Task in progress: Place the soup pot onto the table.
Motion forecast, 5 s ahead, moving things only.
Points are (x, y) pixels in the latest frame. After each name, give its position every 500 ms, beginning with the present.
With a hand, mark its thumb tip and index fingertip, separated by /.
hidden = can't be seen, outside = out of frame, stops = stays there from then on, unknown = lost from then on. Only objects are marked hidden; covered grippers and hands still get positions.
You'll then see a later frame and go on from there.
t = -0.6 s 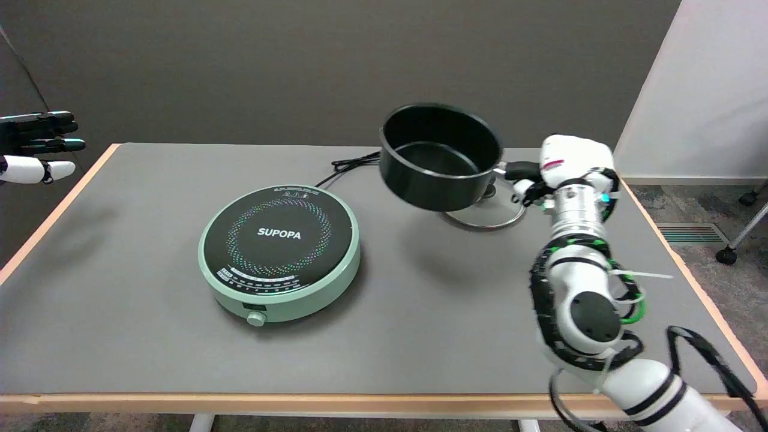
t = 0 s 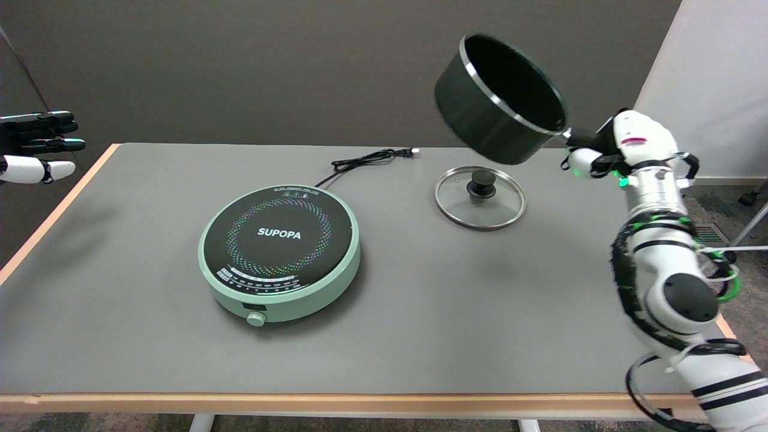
black soup pot with long handle: (508, 102) (542, 98) (577, 94) (572, 126) (542, 182) (505, 226) (479, 251) (468, 271) (486, 269) (495, 265) (496, 264)
right robot hand: (574, 155)/(593, 148) (596, 158)/(615, 147) (618, 162)/(637, 147) (623, 175)/(642, 160) (618, 194)/(637, 183) (586, 221)/(602, 214) (555, 252)/(571, 246) (541, 282)/(558, 275) (561, 287)/(577, 277) (559, 297)/(584, 236) (551, 305)/(581, 184)

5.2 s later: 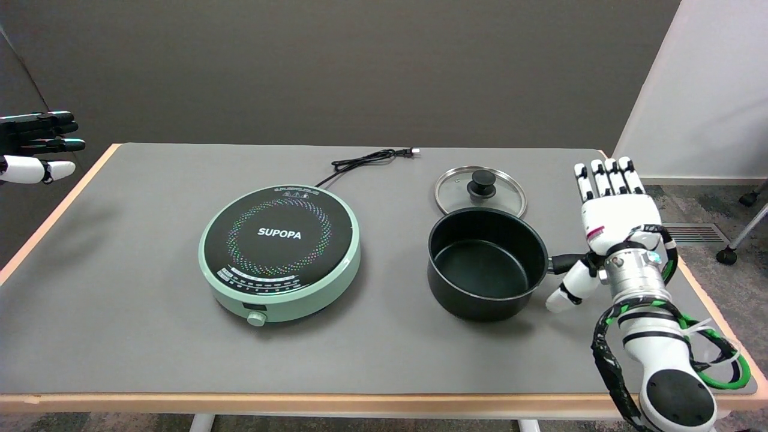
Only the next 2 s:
black soup pot with long handle: (496, 264) (481, 256) stops
right robot hand: (550, 306)/(580, 167) (510, 246)/(562, 109) (486, 150)/(533, 72) (535, 99)/(563, 35) (575, 59)/(588, 6)

